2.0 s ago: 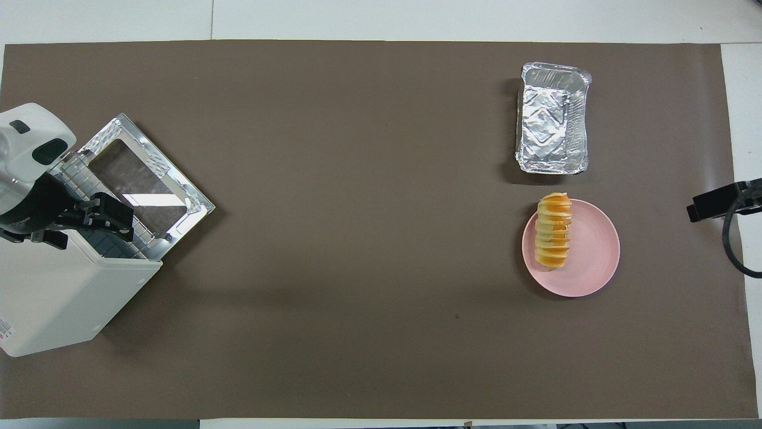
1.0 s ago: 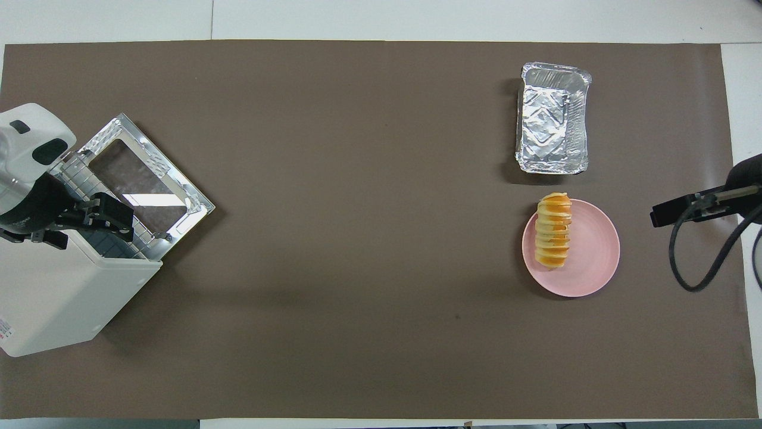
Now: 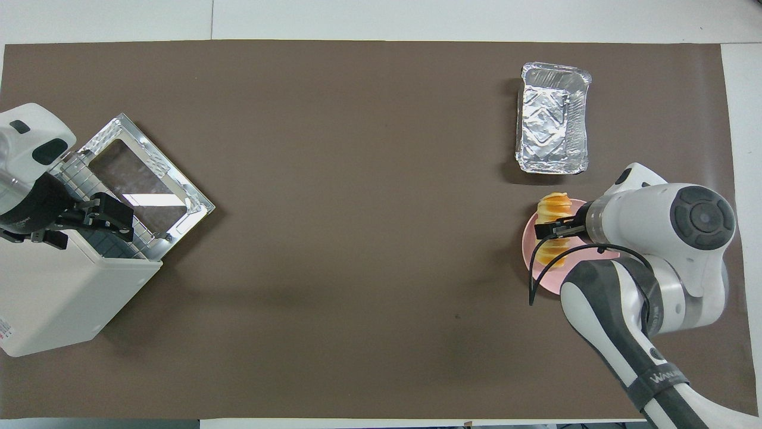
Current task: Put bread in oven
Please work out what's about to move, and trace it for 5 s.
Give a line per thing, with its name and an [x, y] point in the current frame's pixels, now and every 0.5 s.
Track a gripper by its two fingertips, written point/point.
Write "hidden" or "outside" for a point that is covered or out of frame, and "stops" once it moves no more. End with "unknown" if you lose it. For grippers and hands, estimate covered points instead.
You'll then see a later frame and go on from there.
ridged yellow bread roll: [552, 230] [552, 230] [553, 230] [557, 221] [576, 182] [573, 138] [559, 120] [547, 121] stops
robot's right gripper: [586, 218]/[543, 227] [577, 208]/[535, 214] [566, 211]/[540, 214] [561, 206]/[553, 207] [584, 157]/[578, 158] [578, 113]/[572, 113] [555, 104]/[550, 104] [548, 102]/[542, 102] [567, 101]/[533, 100] [594, 97]/[551, 100] [604, 101]/[564, 106]

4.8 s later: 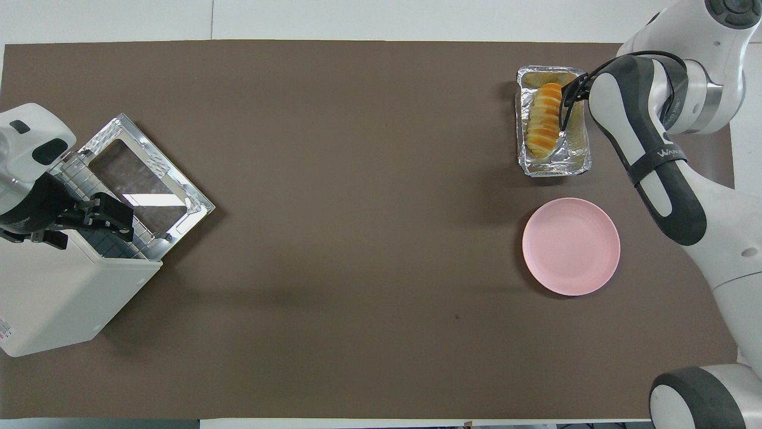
ridged yellow bread roll: [544, 120] [552, 119] [548, 120] [546, 128] [490, 131] [393, 152] [355, 179] [344, 201] [343, 210] stops
aluminium foil tray: [554, 122] [554, 122] [555, 122] [552, 129] [492, 132] [392, 154] [352, 182] [341, 205] [341, 214] stops
robot's left gripper: [126, 233]/[64, 242] [126, 233]/[64, 242] [126, 233]/[64, 241] [126, 233]/[64, 241] [126, 233]/[64, 241] [126, 233]/[64, 241] [126, 233]/[64, 241] [126, 233]/[64, 241] [131, 229]/[68, 237] [234, 198]/[175, 203] [368, 199]/[323, 204]
robot's right gripper: [610, 96]/[568, 101] [592, 110]/[567, 113] [577, 113]/[577, 113] [577, 118]/[576, 118] [537, 114]/[536, 114] [417, 142]/[417, 142] [374, 173]/[373, 173] [375, 194]/[374, 194] [388, 198]/[363, 196] [471, 158]/[426, 150] [600, 133]/[551, 134]

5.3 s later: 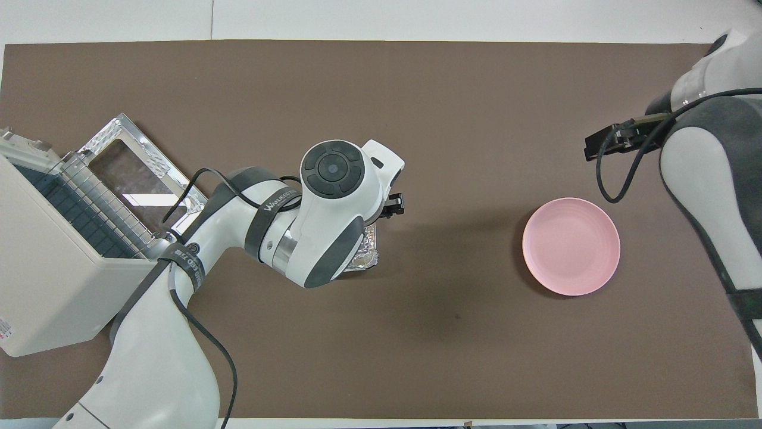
ridged yellow bread roll: hidden hidden hidden [291, 190] [171, 174] [91, 193] [72, 209] stops
aluminium foil tray: [341, 214] [343, 215] [341, 213] [285, 194] [165, 181] [88, 197] [67, 207] stops
robot's left gripper: [386, 211]/[349, 217] [387, 216]/[371, 219] [379, 215]/[378, 215] [324, 182]/[324, 182] [188, 151]/[187, 151] [106, 168]/[106, 169] [91, 194]/[90, 194] [105, 178]/[69, 201] [87, 129]/[33, 159] [37, 198]/outside [87, 225]/[16, 233]
robot's right gripper: [646, 149]/[593, 157] [723, 192]/[659, 203] [745, 192]/[680, 205] [746, 190]/[681, 203] [745, 192]/[680, 201] stops

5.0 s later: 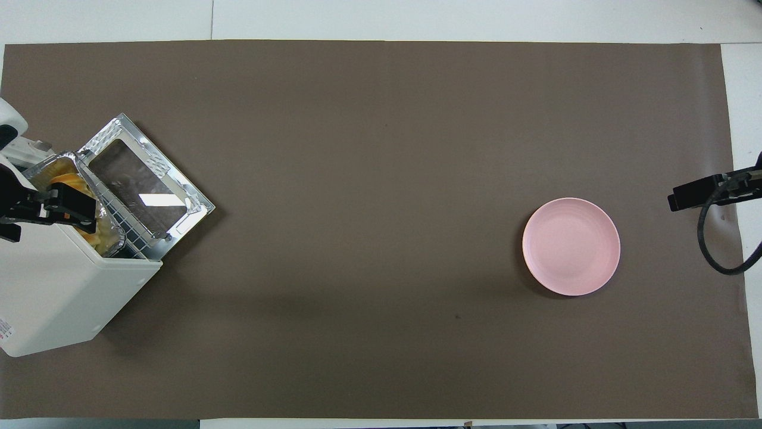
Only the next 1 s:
robot's left gripper: [88, 225]/[16, 234] [85, 222]/[17, 224] [103, 219]/[38, 220]

